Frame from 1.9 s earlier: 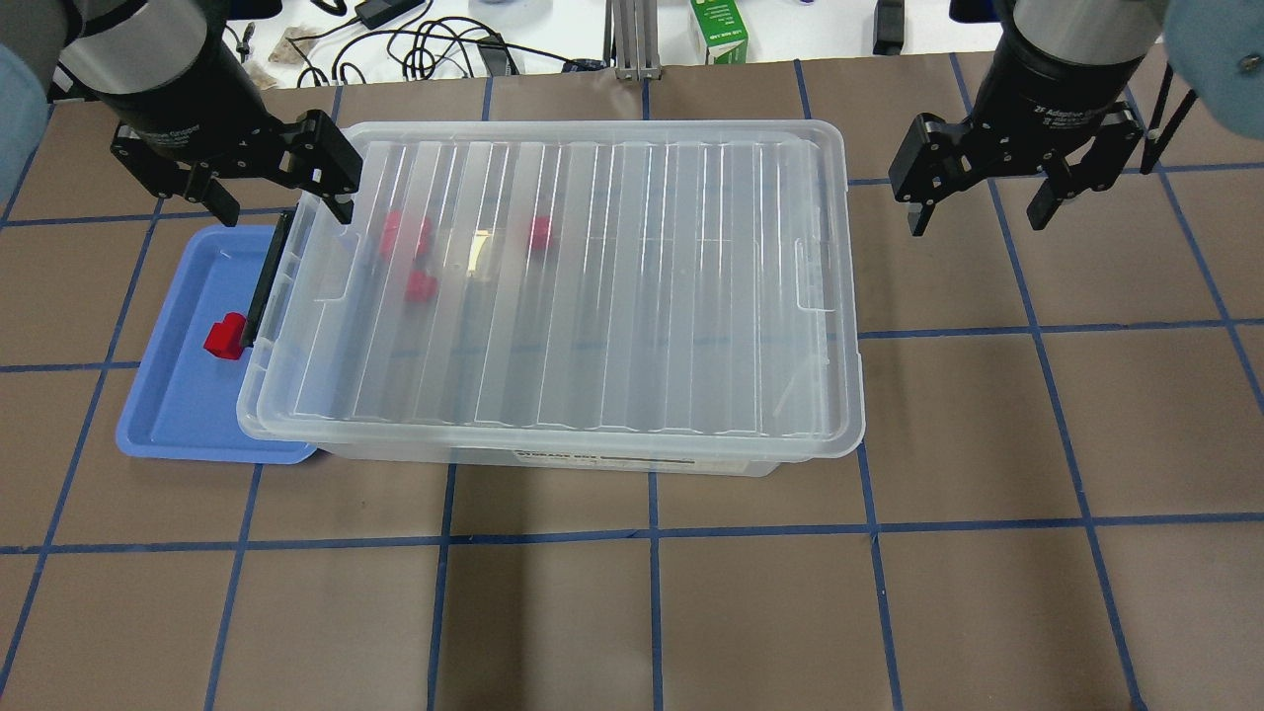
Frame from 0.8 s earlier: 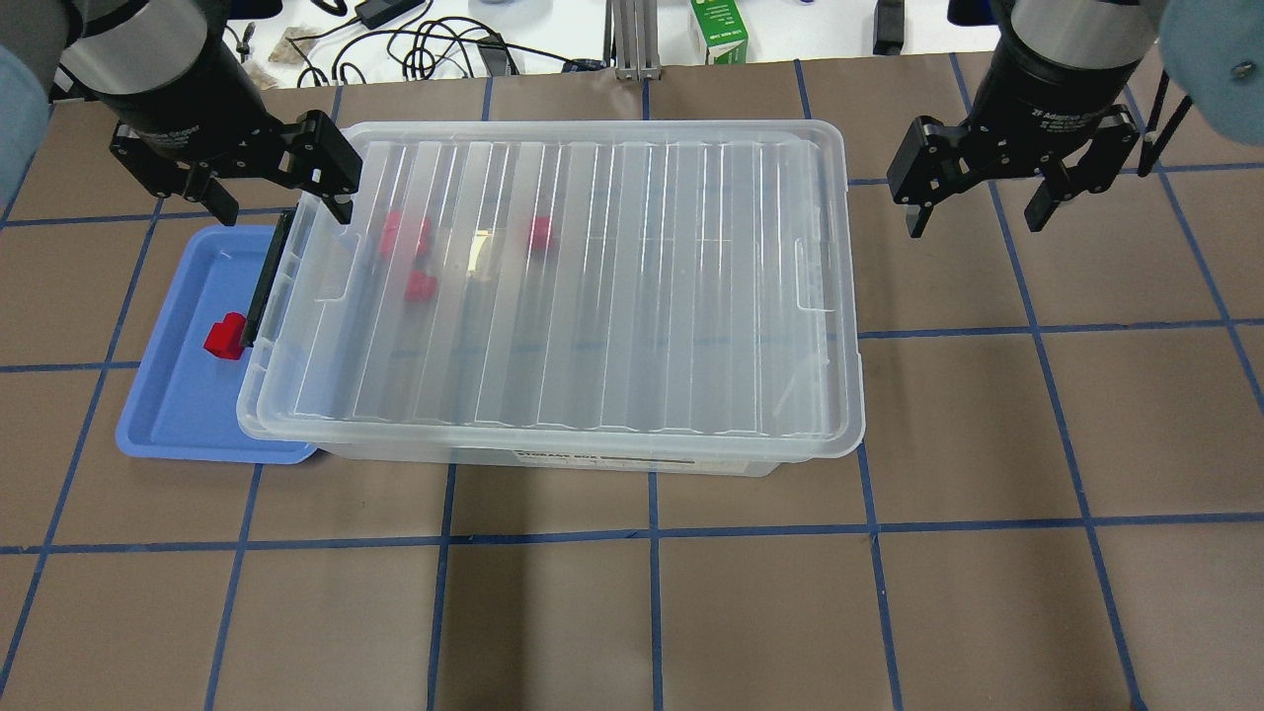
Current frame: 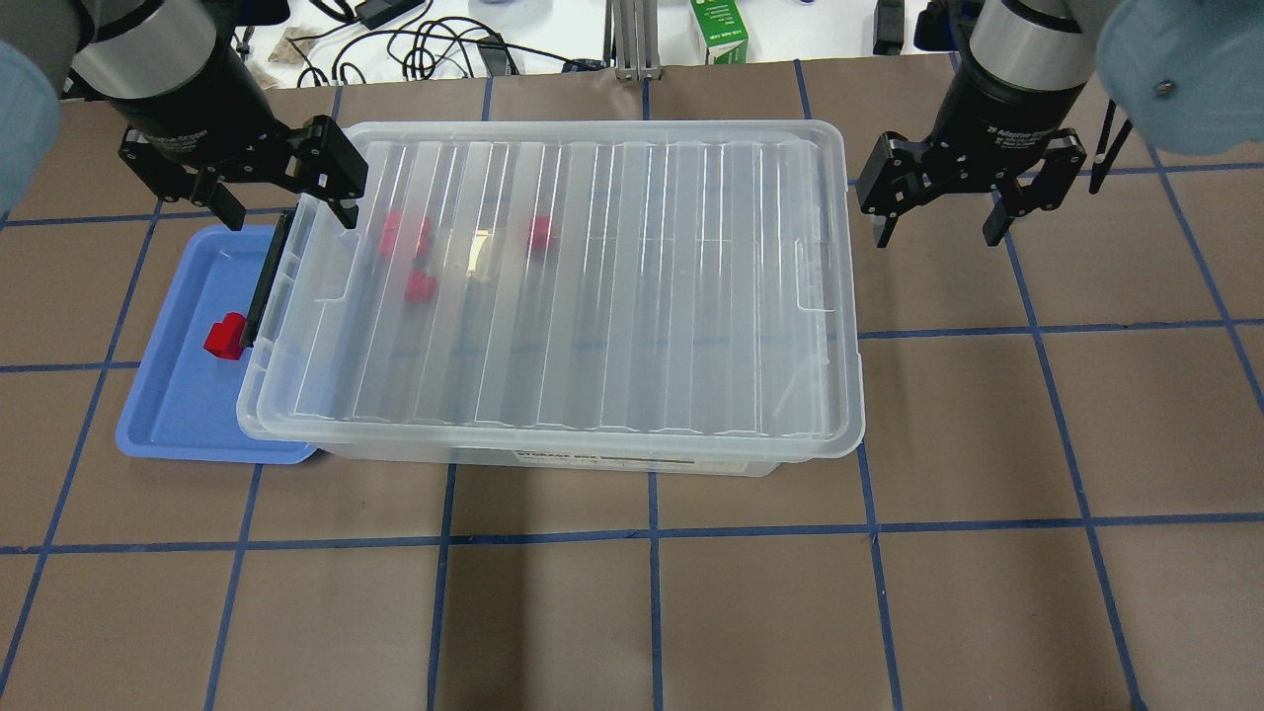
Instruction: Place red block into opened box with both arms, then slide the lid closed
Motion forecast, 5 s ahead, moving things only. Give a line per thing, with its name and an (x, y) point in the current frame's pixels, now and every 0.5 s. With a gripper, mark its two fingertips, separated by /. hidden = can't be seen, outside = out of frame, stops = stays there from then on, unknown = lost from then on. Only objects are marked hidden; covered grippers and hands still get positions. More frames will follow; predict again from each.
clear ribbed plastic lid: (567, 288) (567, 288) (567, 288) (567, 288) (574, 287) (591, 284) (641, 283) (688, 282) (733, 282) (752, 281) (770, 280)
robot's left gripper: (246, 222)/(349, 220) (248, 227)/(351, 224) (247, 227)/(350, 225) (249, 228)/(351, 226) (248, 228)/(351, 226) (248, 228)/(351, 226) (248, 227)/(351, 224) (247, 227)/(349, 224) (209, 222)/(311, 221) (78, 255)/(162, 259) (90, 299)/(158, 307)
robot's right gripper: (883, 240)/(984, 239) (820, 230)/(915, 231) (816, 242)/(907, 241) (836, 250)/(922, 247) (834, 256)/(918, 253) (852, 252)/(935, 247) (893, 241)/(976, 235) (943, 235)/(1026, 226) (987, 235)/(1069, 222) (1007, 232)/(1090, 219) (1027, 232)/(1110, 218)

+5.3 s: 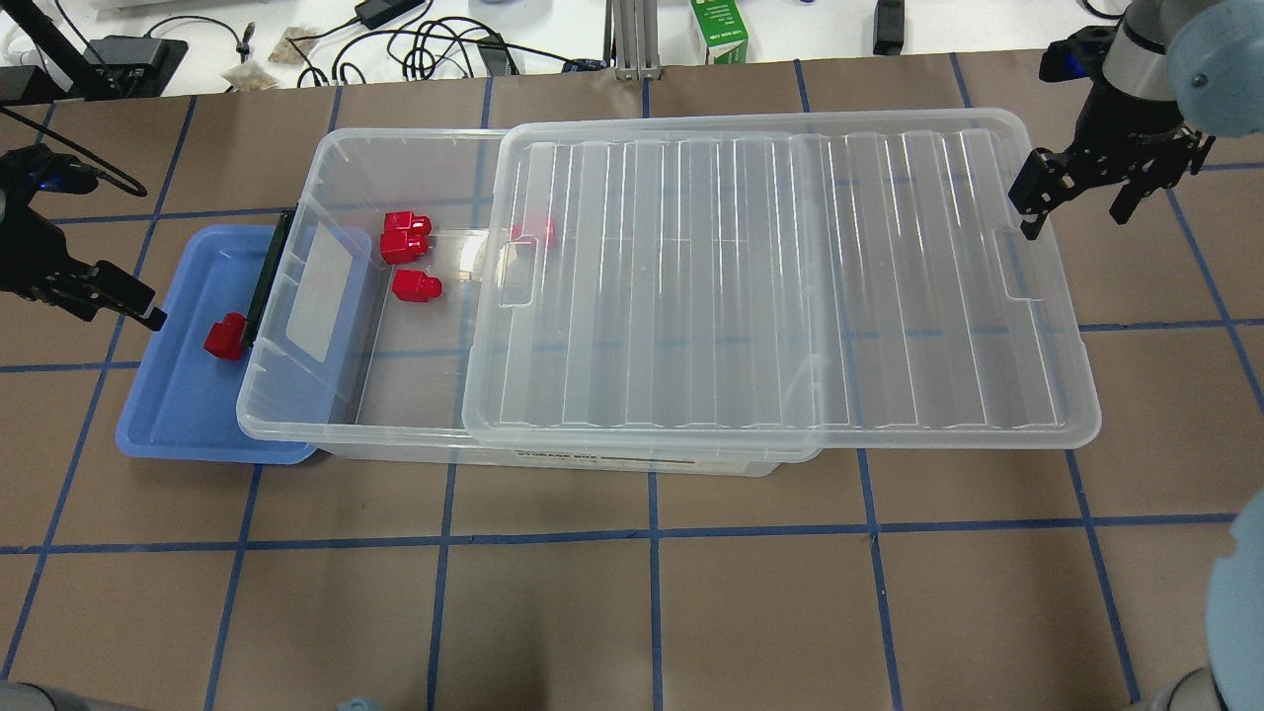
red block: (225, 336) (225, 336) (225, 336) (225, 336) (223, 336) (199, 316) (201, 269) (282, 245) (366, 292) (393, 328) (407, 344)
robot's left gripper: (98, 315)/(161, 323) (138, 334)/(193, 338) (166, 342)/(221, 342) (193, 339)/(248, 336) (212, 348)/(251, 346) (208, 335)/(229, 334) (166, 274)/(191, 273) (289, 248)/(317, 246) (367, 304)/(393, 303) (389, 343)/(414, 341) (400, 355)/(424, 354)
robot's right gripper: (1030, 232)/(1113, 218) (1036, 214)/(1124, 202) (1077, 195)/(1180, 182) (1090, 205)/(1193, 190) (1101, 203)/(1202, 189) (1101, 207)/(1200, 192) (1099, 210)/(1198, 196) (1095, 215)/(1194, 202) stops

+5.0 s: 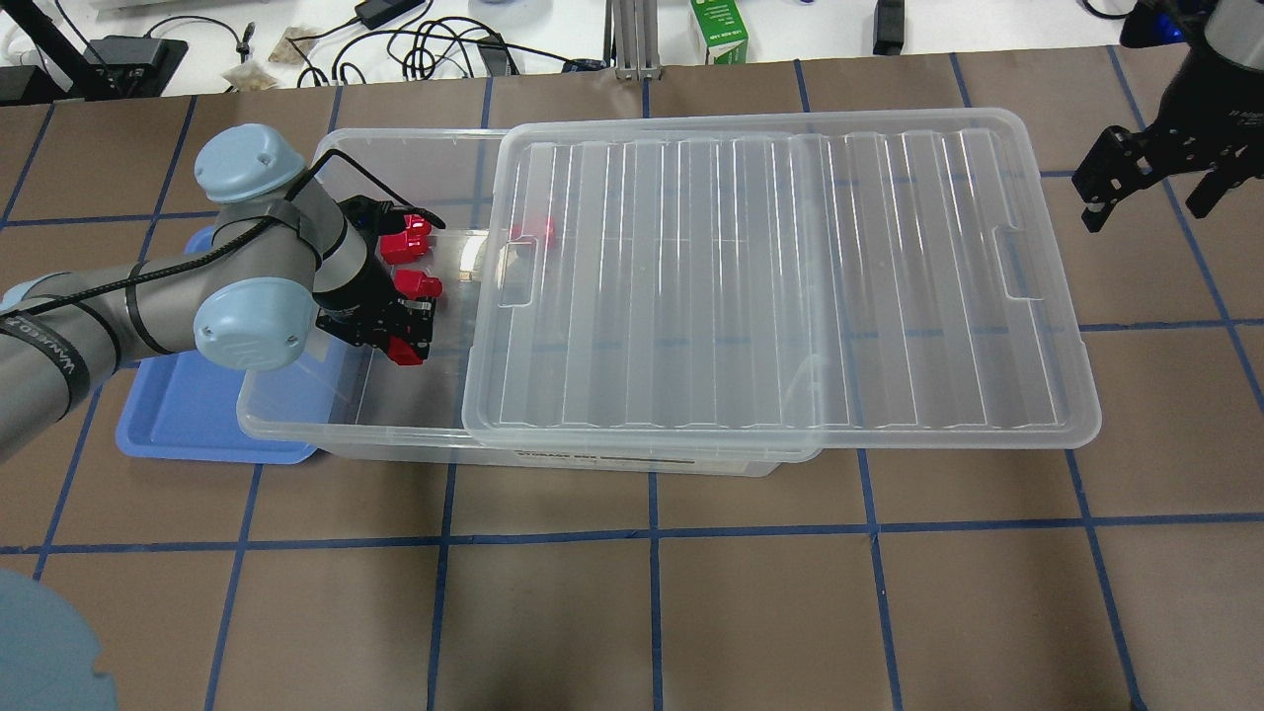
clear ribbed plastic lid: (778, 280) (778, 280) (778, 280) (778, 280) (778, 280) (778, 280) (769, 280) (746, 280) (698, 280) (652, 284) (612, 287)
robot's left gripper: (400, 355)/(424, 353) (405, 369)/(432, 367) (371, 340)/(437, 335) (318, 267)/(398, 260) (287, 219)/(382, 221) (253, 208)/(353, 206) (217, 225)/(321, 223) stops
robot's right gripper: (1092, 223)/(1190, 211) (1091, 223)/(1189, 211) (1092, 223)/(1189, 210) (1083, 226)/(1178, 214) (1096, 234)/(1187, 224) (1090, 245)/(1177, 239) (1061, 246)/(1145, 243) (1026, 246)/(1108, 242) (977, 243)/(1060, 241) (923, 245)/(1007, 244) (882, 251)/(965, 249)

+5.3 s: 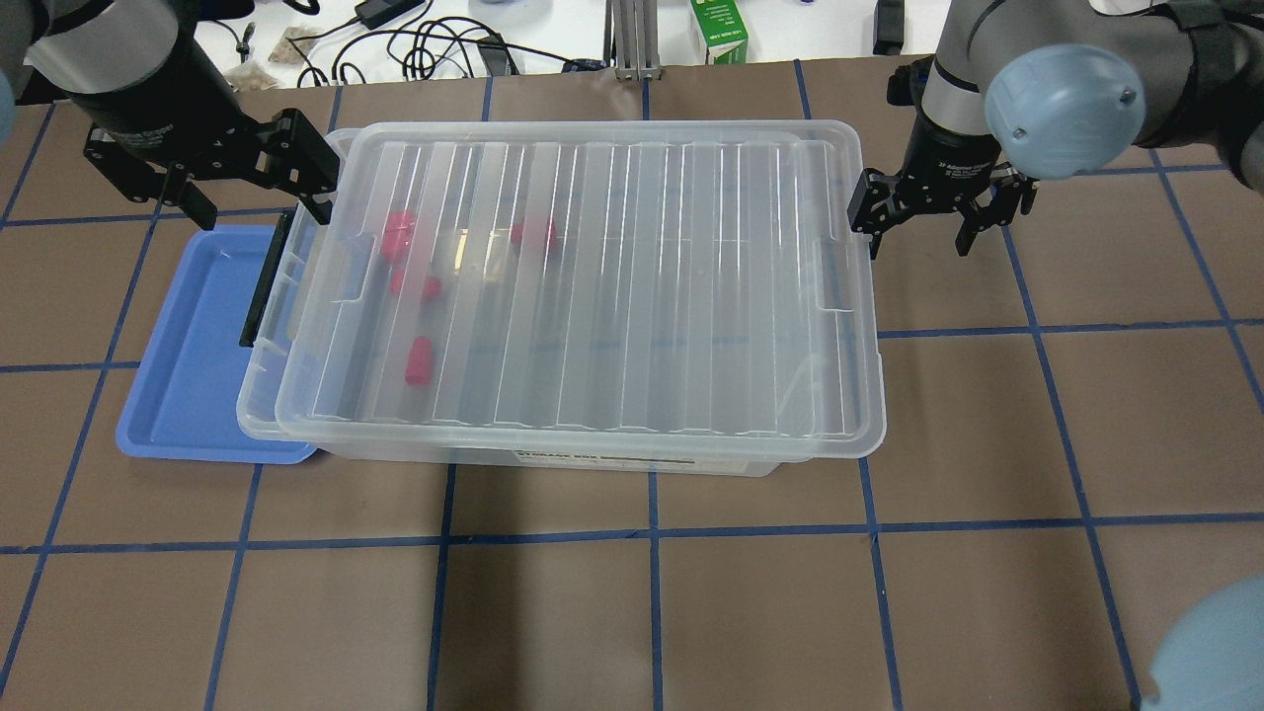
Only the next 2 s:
robot's right gripper: (873, 252)/(957, 250) (862, 254)/(945, 250) (865, 245)/(949, 240) (894, 227)/(990, 221) (902, 234)/(1006, 231)

